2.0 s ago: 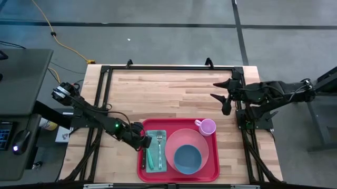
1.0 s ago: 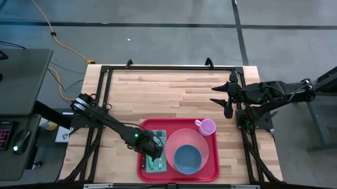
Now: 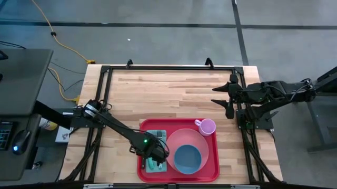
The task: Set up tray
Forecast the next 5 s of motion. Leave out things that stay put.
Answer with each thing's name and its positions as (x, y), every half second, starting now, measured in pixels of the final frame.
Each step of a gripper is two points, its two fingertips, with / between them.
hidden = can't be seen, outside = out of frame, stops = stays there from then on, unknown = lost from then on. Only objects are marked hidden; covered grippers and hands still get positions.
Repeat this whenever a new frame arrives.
green-handled spoon: (148, 151) (148, 151) (148, 151) (148, 151) (149, 151) (151, 150) (153, 150) (155, 149) (157, 148) (163, 145) (163, 145)
robot's left gripper: (145, 154)/(154, 157) (145, 154)/(154, 157) (146, 155)/(155, 158) (145, 155)/(153, 158) (147, 155)/(153, 158) (147, 156)/(153, 158) (149, 157)/(151, 157) (150, 156)/(153, 157) (150, 153)/(152, 154) (166, 148)/(167, 149) (159, 145)/(160, 147)
robot's right gripper: (210, 100)/(212, 91) (210, 100)/(212, 91) (210, 100)/(212, 91) (211, 101)/(212, 92) (211, 101)/(212, 92) (211, 101)/(212, 92) (211, 101)/(212, 92) (211, 101)/(212, 92) (211, 101)/(212, 92) (209, 111)/(208, 101) (207, 116)/(206, 107)

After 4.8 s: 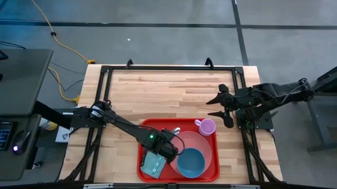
green-handled spoon: (165, 142) (158, 149) (157, 151) stops
robot's left gripper: (165, 146)/(167, 147) (156, 153)/(158, 154) (155, 157)/(157, 158) (152, 156)/(155, 159) (153, 156)/(156, 158) (158, 146)/(160, 147) (158, 145)/(162, 148) (158, 146)/(162, 150) (158, 145)/(162, 149) (161, 147)/(162, 147) (160, 146)/(160, 146)

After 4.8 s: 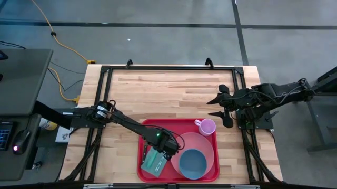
robot's left gripper: (160, 145)/(161, 147) (160, 145)/(161, 147) (160, 143)/(162, 145) (157, 141)/(161, 145) (158, 144)/(162, 148) (159, 145)/(160, 146) (157, 142)/(159, 145) (154, 141)/(156, 144) (154, 141)/(154, 141) (150, 140)/(151, 142) (145, 137)/(151, 143)

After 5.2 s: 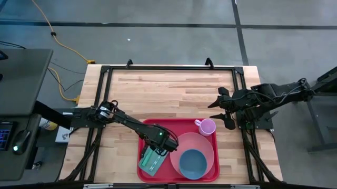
teal napkin: (157, 155) (157, 155) (157, 155) (157, 155) (156, 155) (154, 154) (152, 152) stops
black-handled knife: (147, 143) (147, 143) (147, 143) (147, 143) (148, 144) (150, 145) (151, 146) (152, 148) (151, 150) stops
blue bowl: (193, 164) (193, 164) (193, 164) (193, 164) (192, 164) (189, 165) (187, 166) stops
robot's left gripper: (144, 137)/(150, 143) (144, 139)/(150, 145) (143, 140)/(149, 146) (143, 142)/(149, 147) (146, 143)/(147, 144) (143, 138)/(144, 140) (152, 144)/(154, 145) (150, 151)/(152, 153) (149, 154)/(150, 155) (148, 154)/(150, 156) (147, 153)/(152, 158)

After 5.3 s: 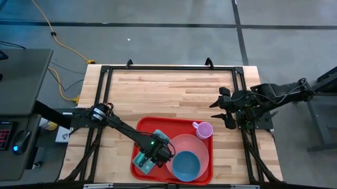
teal napkin: (151, 152) (151, 152) (151, 152) (151, 152) (151, 152) (151, 152) (151, 152) (151, 152) (151, 151) (152, 146) (153, 143)
silver fork: (156, 154) (156, 154) (156, 154) (156, 154) (156, 154) (156, 154) (156, 154) (156, 154) (156, 153) (158, 148) (159, 145)
black-handled knife: (151, 153) (151, 153) (151, 153) (151, 153) (151, 153) (151, 153) (151, 153) (151, 153) (151, 152) (151, 147) (152, 144)
robot's left gripper: (147, 152)/(153, 158) (147, 148)/(153, 153) (156, 136)/(158, 138) (162, 134)/(162, 134) (161, 134)/(161, 134) (160, 135)/(160, 135) (161, 133)/(161, 133) (160, 135)/(160, 135) (159, 136)/(159, 136) (160, 133)/(160, 134) (158, 125)/(158, 125)

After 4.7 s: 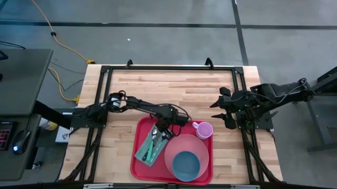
robot's left gripper: (160, 129)/(160, 129) (158, 123)/(158, 123) (171, 113)/(172, 114) (156, 79)/(157, 81) (135, 69)/(136, 72) (131, 76)/(132, 78) (121, 76)/(122, 78) (123, 78)/(123, 80) (127, 78)/(127, 80) stops
robot's right gripper: (211, 117)/(210, 108) (212, 117)/(211, 109) (210, 115)/(210, 107) (198, 118)/(197, 117) (172, 136)/(172, 136) (163, 140)/(163, 140) (156, 154)/(156, 154) (158, 149)/(158, 149) (155, 154)/(155, 154) stops

